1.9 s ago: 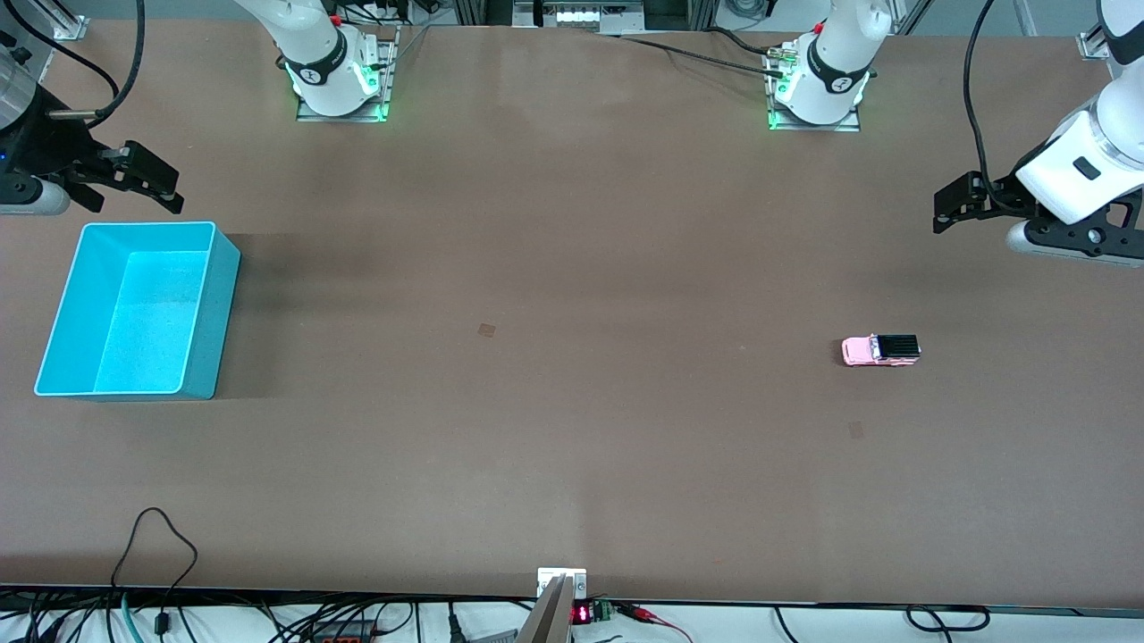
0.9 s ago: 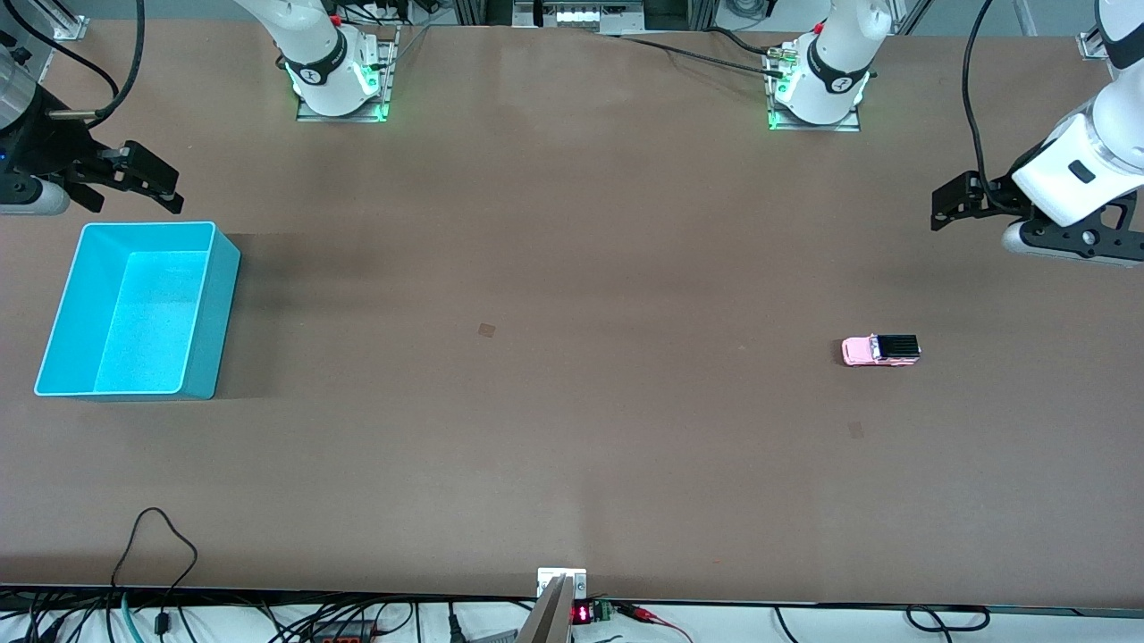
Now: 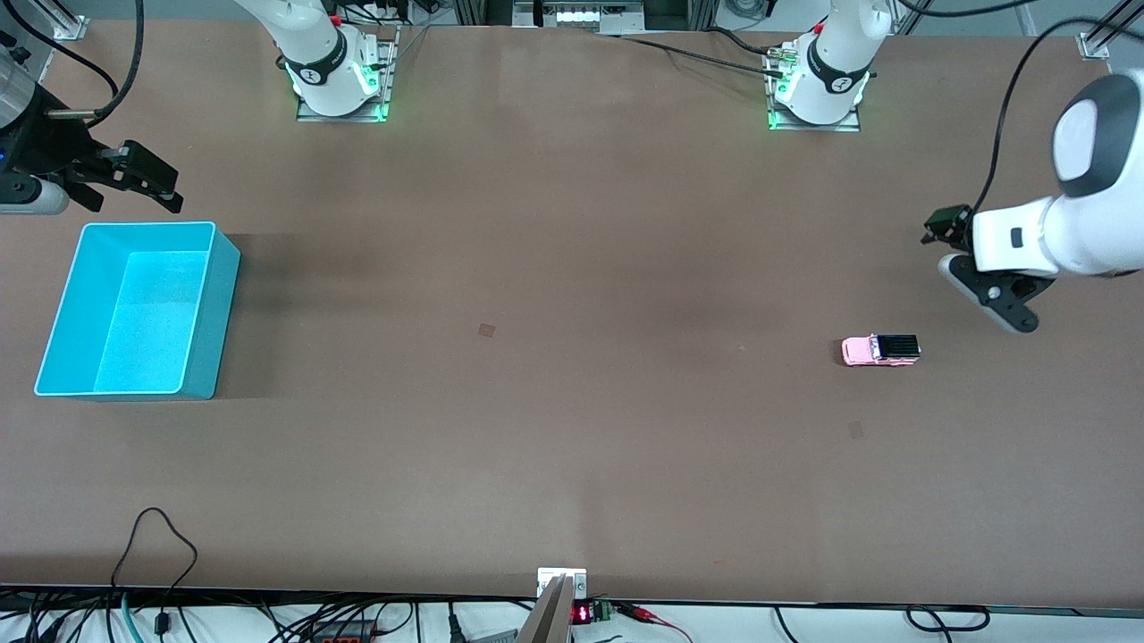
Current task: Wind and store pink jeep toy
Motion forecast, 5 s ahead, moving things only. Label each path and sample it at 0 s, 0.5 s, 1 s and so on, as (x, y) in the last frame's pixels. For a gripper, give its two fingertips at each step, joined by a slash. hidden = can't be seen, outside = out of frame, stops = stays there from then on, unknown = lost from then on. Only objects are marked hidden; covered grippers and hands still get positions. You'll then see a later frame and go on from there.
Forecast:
pink toy jeep: (881, 350) (881, 350) (881, 350) (879, 350) (879, 350) (886, 349) (905, 348) (958, 348) (984, 348) (979, 347) (969, 346)
robot's left gripper: (928, 238)/(974, 277) (914, 286)/(939, 334) (893, 326)/(904, 373) (888, 322)/(898, 366) (886, 334)/(889, 358) (885, 335)/(886, 358) (920, 336)/(921, 360) (979, 336)/(982, 360) (996, 336)/(1000, 359) stops

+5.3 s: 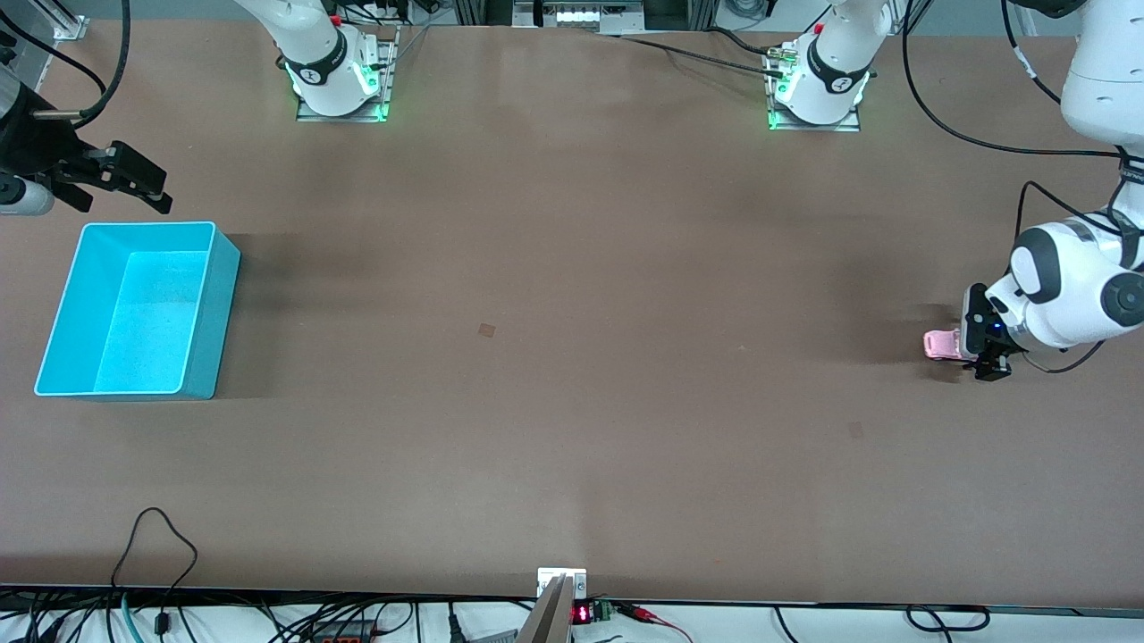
pink toy jeep: (962, 345) (898, 340) (811, 333) (699, 322) (599, 311) (512, 301) (451, 294) (414, 289) (400, 288) stops
robot's left gripper: (972, 323)/(969, 365) (987, 305)/(985, 353) (1000, 281)/(1015, 332) (977, 259)/(1012, 306) (938, 246)/(1002, 277) (955, 247)/(1029, 256) (943, 215)/(1016, 221) stops
robot's right gripper: (93, 206)/(165, 207) (93, 206)/(165, 207) (92, 206)/(164, 207) (89, 206)/(162, 207) (89, 206)/(161, 207) (88, 206)/(161, 207) (98, 210)/(168, 210) (142, 230)/(210, 220) (226, 259)/(277, 223) (316, 282)/(350, 239) (381, 290)/(407, 251)

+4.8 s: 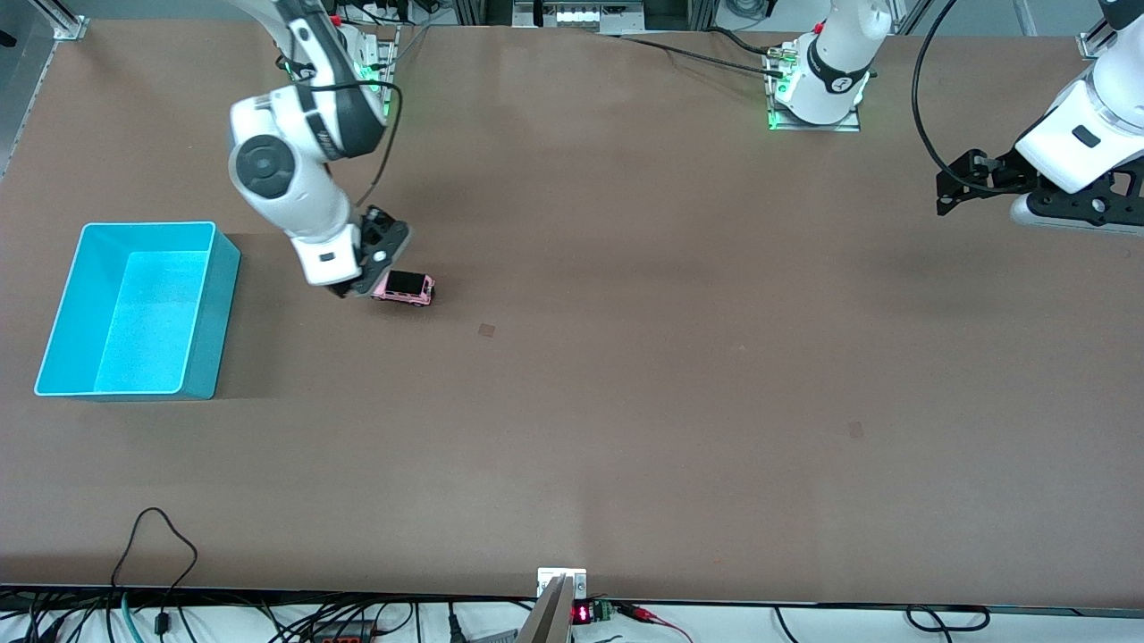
pink toy jeep: (400, 288) (400, 288) (396, 287) (385, 285) (361, 284) (302, 286) (223, 288) (171, 287) (145, 289) (160, 293) (164, 300)
robot's right gripper: (359, 288)/(388, 246) (388, 302)/(413, 263) (394, 310)/(417, 272) (398, 301)/(411, 279) (355, 291)/(375, 272) (298, 289)/(324, 280) (199, 300)/(230, 298) (144, 291)/(175, 293) (123, 297)/(152, 298) (147, 300)/(174, 301) (137, 306)/(178, 306)

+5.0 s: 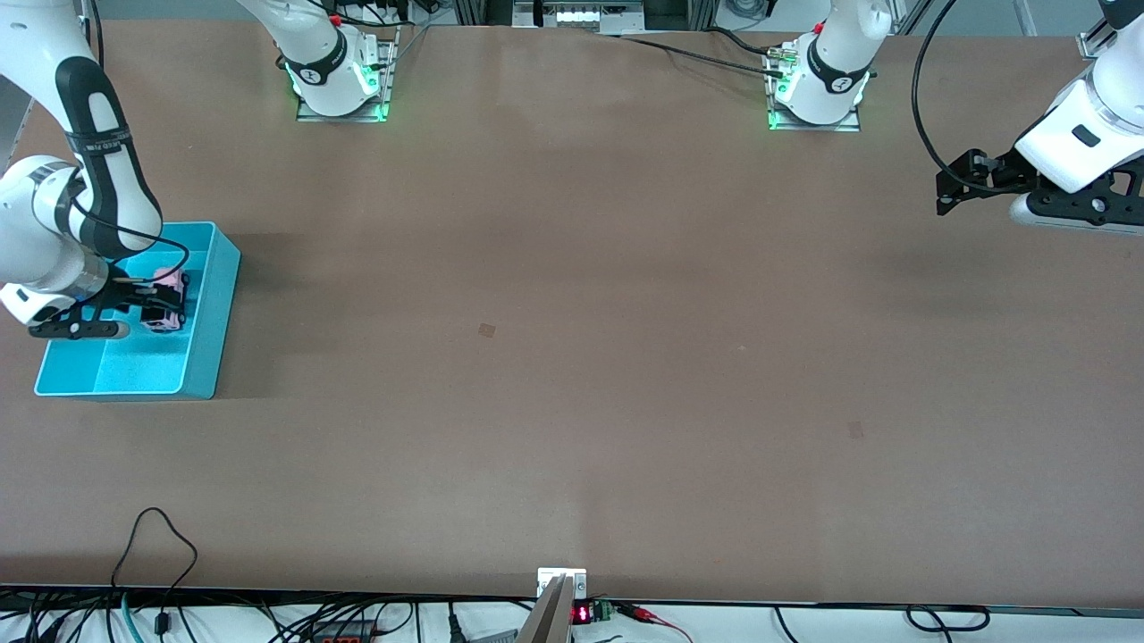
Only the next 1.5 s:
robot's right gripper: (133, 309)/(178, 309) (102, 320)/(160, 312) (111, 307)/(172, 300) (138, 282)/(202, 277)

